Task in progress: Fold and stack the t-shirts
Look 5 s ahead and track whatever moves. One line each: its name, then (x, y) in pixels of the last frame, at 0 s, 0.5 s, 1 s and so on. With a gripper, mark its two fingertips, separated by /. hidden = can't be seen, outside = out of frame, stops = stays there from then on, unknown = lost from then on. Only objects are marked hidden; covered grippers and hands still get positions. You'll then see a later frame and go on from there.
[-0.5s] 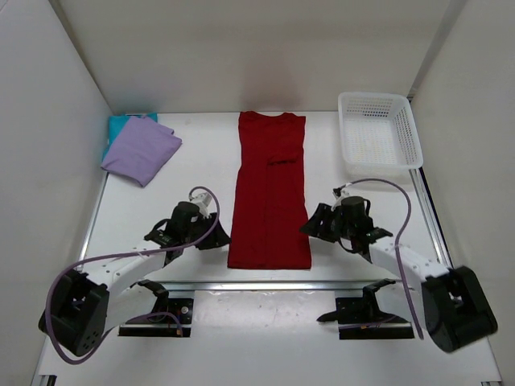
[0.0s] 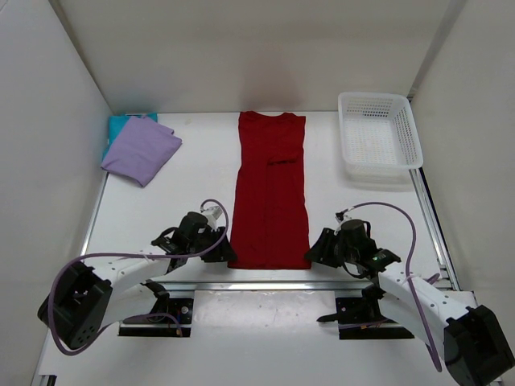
red t-shirt: (270, 193) (270, 187) (269, 180) (269, 174) stops
robot's left gripper: (227, 257)/(237, 257) (233, 273)/(233, 273) (231, 237)/(231, 237) (236, 177)/(236, 177) (234, 170)/(239, 167) (251, 201)/(255, 199) (243, 221)/(248, 219) (251, 190)/(255, 188) (240, 221)/(243, 219) (227, 216)/(235, 212) (233, 217)/(237, 215)
robot's right gripper: (306, 257)/(311, 259) (304, 272)/(304, 272) (311, 240)/(311, 240) (306, 176)/(306, 176) (306, 169)/(308, 170) (293, 175)/(293, 175) (272, 166)/(272, 166) (294, 175)/(294, 175) (300, 219)/(300, 219) (303, 216)/(307, 218) (300, 218)/(301, 218)

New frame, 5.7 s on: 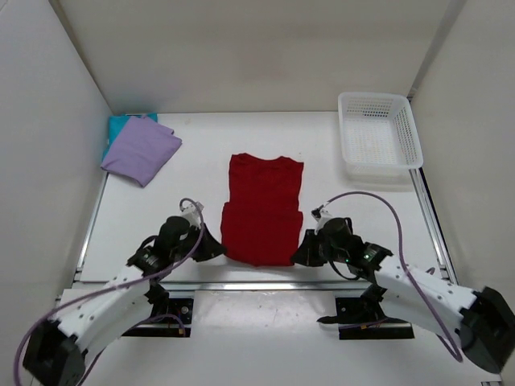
red t-shirt: (263, 211) (263, 196) (264, 181) (264, 173) (259, 180) (257, 183) (256, 183) (255, 183) (261, 178) (252, 135) (142, 146)
robot's left gripper: (226, 249)/(226, 249) (230, 191)/(230, 191) (221, 155)/(227, 149) (238, 155)/(244, 150) (238, 201)/(242, 197) (234, 168)/(239, 163) (218, 175)/(222, 168) (206, 192)/(216, 183) (238, 189)/(243, 185) (240, 120)/(242, 119) (127, 169)/(134, 148)
robot's right gripper: (292, 258)/(292, 258) (307, 190)/(307, 190) (290, 142)/(292, 143) (288, 156)/(288, 156) (290, 193)/(290, 193) (275, 152)/(275, 152) (275, 163)/(275, 163) (273, 155)/(282, 158) (283, 179)/(292, 182) (291, 182)/(299, 186) (282, 187)/(290, 190)

